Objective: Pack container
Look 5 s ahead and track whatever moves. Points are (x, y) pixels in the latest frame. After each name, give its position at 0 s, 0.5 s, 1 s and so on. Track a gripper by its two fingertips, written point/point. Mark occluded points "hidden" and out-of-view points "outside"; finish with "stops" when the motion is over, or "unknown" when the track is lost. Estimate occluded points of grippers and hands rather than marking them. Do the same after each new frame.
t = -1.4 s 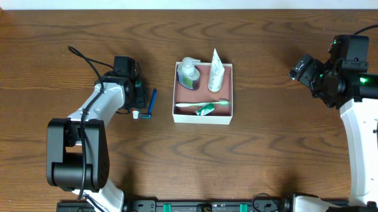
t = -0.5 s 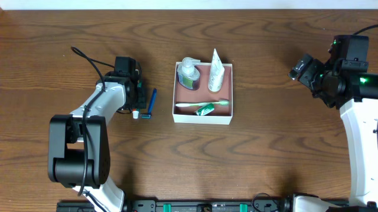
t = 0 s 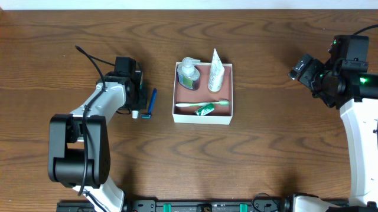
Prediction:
red and teal toothpaste tube: (136, 98) (164, 99) (191, 99) (207, 97) (204, 94) stops
robot's left gripper: (136, 104)/(137, 104) (137, 86)/(138, 87) (188, 104)/(188, 104) (204, 88)/(204, 103) (178, 84)/(191, 113) (135, 88)/(162, 98) (136, 102)/(155, 105) (141, 102)/(155, 104) (150, 105)/(152, 105) (148, 108)/(148, 108) (169, 91)/(170, 92)

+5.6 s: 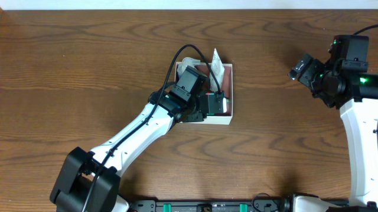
robot's left gripper: (204, 98)/(205, 110) (161, 75)/(180, 99) (93, 91)/(128, 93) (91, 100)/(125, 102) (64, 107)/(103, 102) (83, 134)/(118, 132) (97, 139)/(128, 138) (99, 140)/(129, 139) stops
robot's right gripper: (294, 68)/(319, 87) (294, 68)/(319, 87) (294, 68)/(319, 87) (294, 68)/(319, 87) (294, 68)/(319, 87) (294, 68)/(319, 87) (294, 68)/(319, 87) (294, 68)/(319, 87) (294, 68)/(319, 87) (294, 68)/(319, 87) (295, 62)/(324, 75)

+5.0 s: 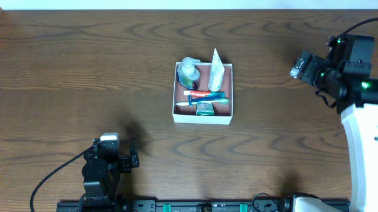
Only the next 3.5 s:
robot's right gripper: (295, 62)/(324, 75) (286, 87)/(319, 86) (276, 120)/(308, 118) (270, 131)/(300, 127) stops

